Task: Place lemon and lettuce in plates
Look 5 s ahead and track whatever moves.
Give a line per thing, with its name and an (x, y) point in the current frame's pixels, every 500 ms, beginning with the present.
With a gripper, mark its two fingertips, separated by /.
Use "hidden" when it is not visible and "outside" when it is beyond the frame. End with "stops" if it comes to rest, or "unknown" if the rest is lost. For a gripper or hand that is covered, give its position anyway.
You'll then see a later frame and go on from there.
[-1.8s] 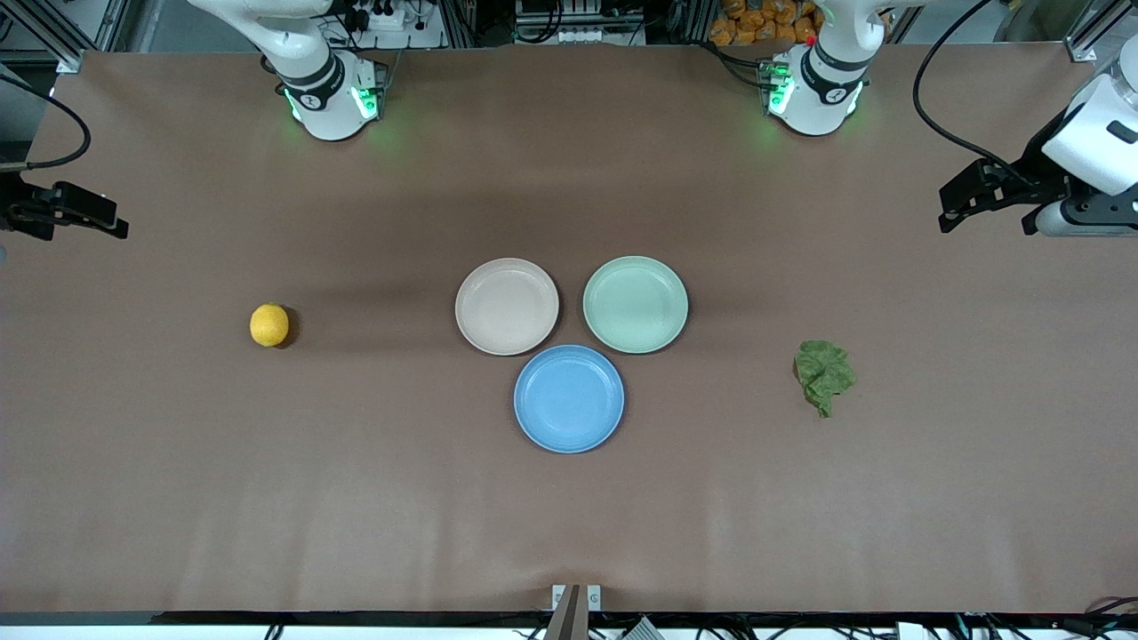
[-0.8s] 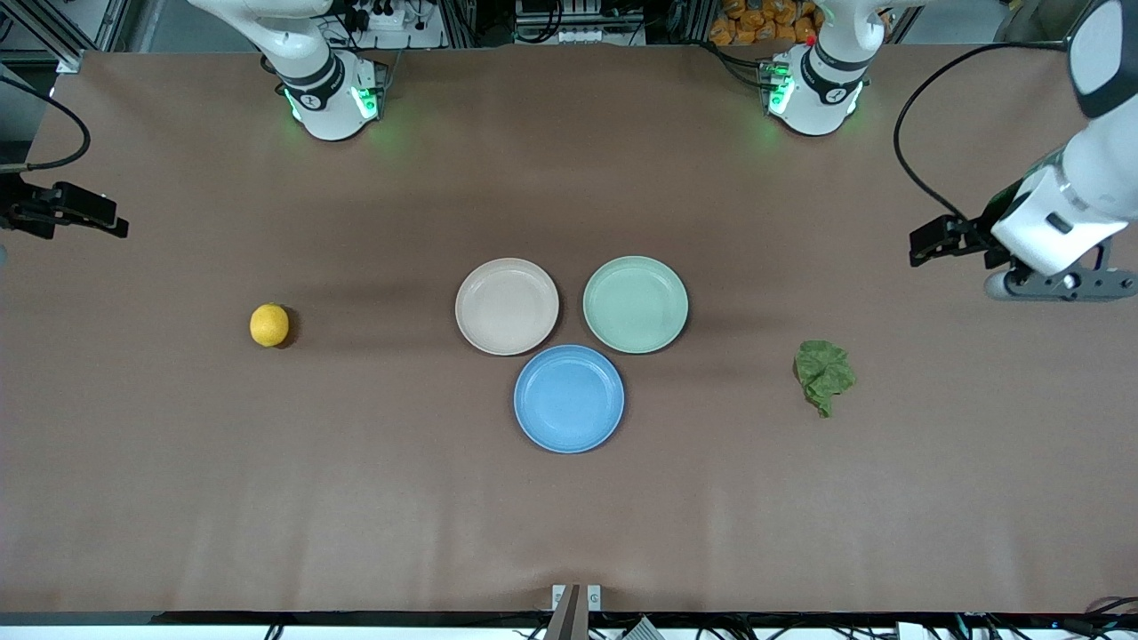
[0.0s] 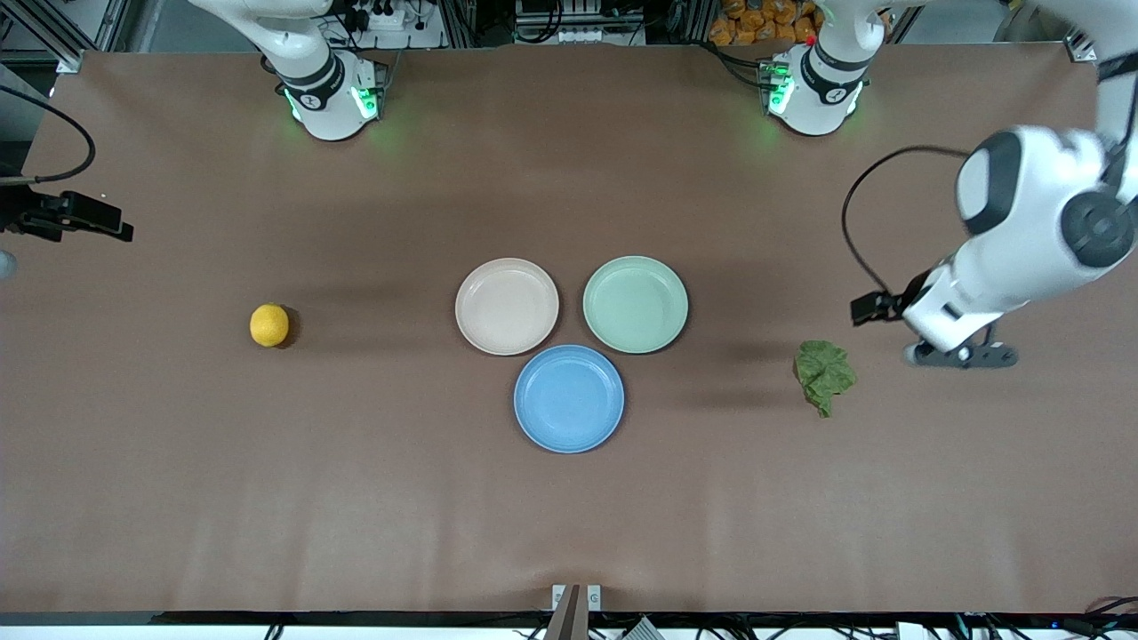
green lettuce leaf: (823, 375) (823, 375) (823, 375) (823, 375) (825, 380) (828, 387) (801, 377) hidden hidden hidden (635, 300)
robot's left gripper: (856, 321)/(913, 323) (815, 358)/(866, 364) (803, 376)/(851, 381) (803, 381)/(841, 384) (814, 386)/(825, 387) (829, 399)/(830, 399) (802, 387)/(803, 387) (729, 352)/(730, 352) (659, 308)/(660, 308) (631, 303)/(652, 295) (630, 335)/(678, 314)
robot's right gripper: (65, 235)/(129, 234) (90, 248)/(151, 248) (136, 286)/(190, 287) (170, 295)/(221, 296) (199, 305)/(247, 306) (226, 316)/(271, 317) (243, 322)/(287, 323) (253, 323)/(296, 324) (256, 324)/(298, 325) (259, 326)/(299, 327) (266, 327)/(293, 328)

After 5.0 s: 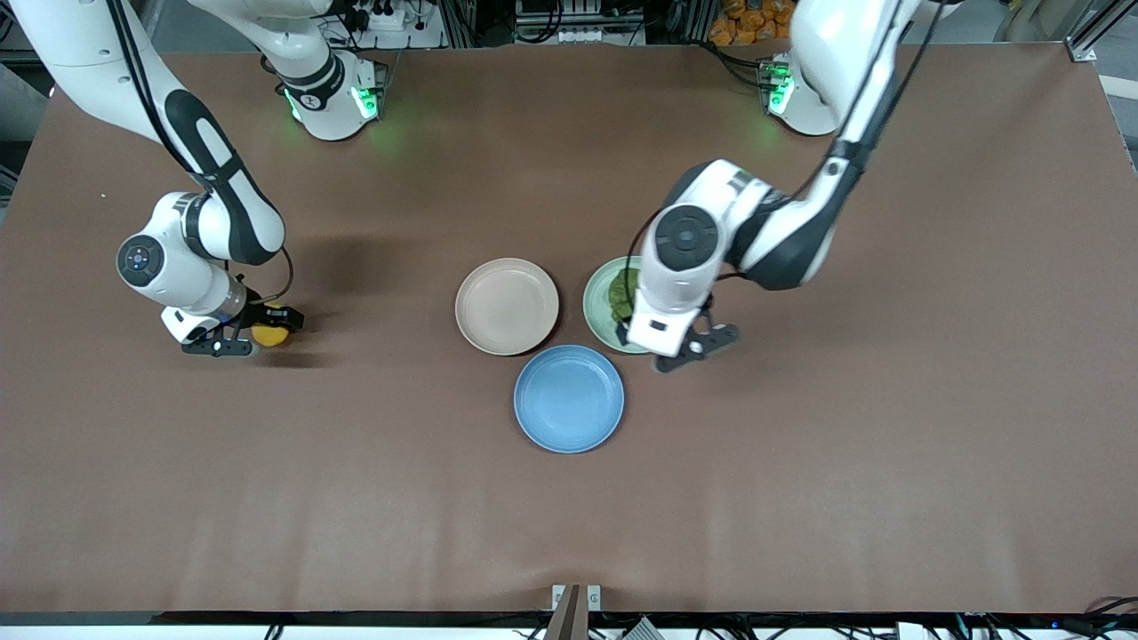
yellow lemon: (270, 325) (282, 337) (294, 349) (353, 340) (419, 316) (463, 297) (476, 299) (485, 303) (494, 308) stops
robot's left gripper: (634, 337)/(681, 316) (691, 355)/(744, 335) (809, 374)/(870, 362) (914, 364)/(980, 357) (958, 330)/(1030, 320) (1001, 314)/(1074, 299) (1018, 273)/(1091, 260) (989, 243)/(1063, 238) (964, 239)/(1038, 236) (939, 239)/(1013, 240) (943, 250)/(1018, 249)
robot's right gripper: (266, 327)/(293, 328) (265, 334)/(293, 333) (286, 350)/(316, 347) (346, 338)/(377, 334) (411, 312)/(442, 310) (448, 290)/(479, 290) (475, 289)/(504, 290) (484, 300)/(516, 303) (473, 310)/(519, 314) (454, 315)/(501, 321) (412, 321)/(463, 325)

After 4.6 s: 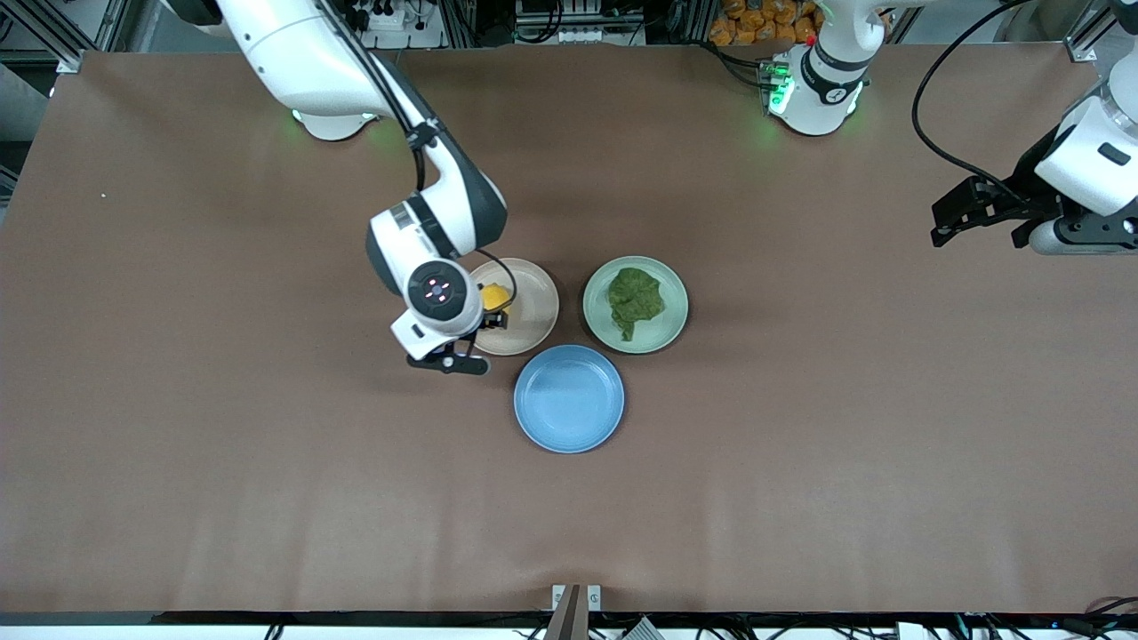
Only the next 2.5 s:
robot's right gripper: (441, 316)/(490, 322) (391, 319)/(443, 322) (270, 299)/(330, 297) (166, 296)/(230, 293) (51, 291)/(116, 290) (8, 252)/(76, 250)

